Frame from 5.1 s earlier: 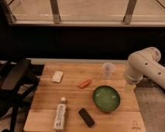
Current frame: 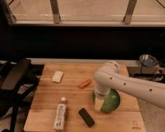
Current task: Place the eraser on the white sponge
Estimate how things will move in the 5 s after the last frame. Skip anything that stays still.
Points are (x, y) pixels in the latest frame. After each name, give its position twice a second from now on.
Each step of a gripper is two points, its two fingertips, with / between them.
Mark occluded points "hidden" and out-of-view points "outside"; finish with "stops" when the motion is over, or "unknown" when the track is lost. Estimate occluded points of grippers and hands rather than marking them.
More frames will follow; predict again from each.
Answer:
green bowl: (106, 99) (106, 99) (106, 99) (106, 99) (106, 99) (106, 98) (105, 98) (104, 97) (103, 97) (103, 96) (102, 96)
robot's right gripper: (97, 108)/(99, 90) (95, 110)/(98, 92) (93, 114)/(94, 95) (91, 116)/(92, 97) (90, 117)/(90, 99) (87, 122)/(86, 102) (86, 124)/(85, 104) (87, 125)/(86, 105) (86, 125)/(85, 106) (84, 125)/(84, 106) (84, 125)/(84, 106)

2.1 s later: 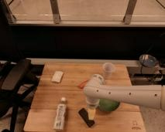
black eraser: (87, 117) (87, 117) (87, 118) (87, 118) (87, 118) (87, 118) (86, 118) (85, 115) (83, 113) (82, 111) (81, 109)
green bowl: (106, 99) (105, 98) (105, 98) (104, 97) (103, 97) (102, 96) stops
robot's right gripper: (91, 118)/(90, 99) (86, 122)/(85, 103) (86, 125)/(85, 105) (86, 125)/(85, 105) (85, 125)/(85, 106) (84, 125)/(84, 106) (84, 125)/(84, 107) (84, 122)/(84, 109) (84, 117)/(84, 113) stops

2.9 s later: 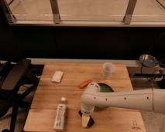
black eraser: (87, 118) (85, 116) (84, 114) (82, 111) (81, 109) (79, 107) (78, 105) (77, 102) (75, 100) (74, 98) (72, 96)
robot's right gripper: (84, 125)/(84, 106) (84, 124)/(84, 108) (84, 118)/(84, 112) (84, 116)/(84, 115) (84, 116)/(84, 114) (84, 116)/(84, 114) (84, 116)/(84, 114) (82, 114)/(82, 112) (69, 107)/(69, 103) (67, 100)/(67, 99) (65, 97)/(65, 95)

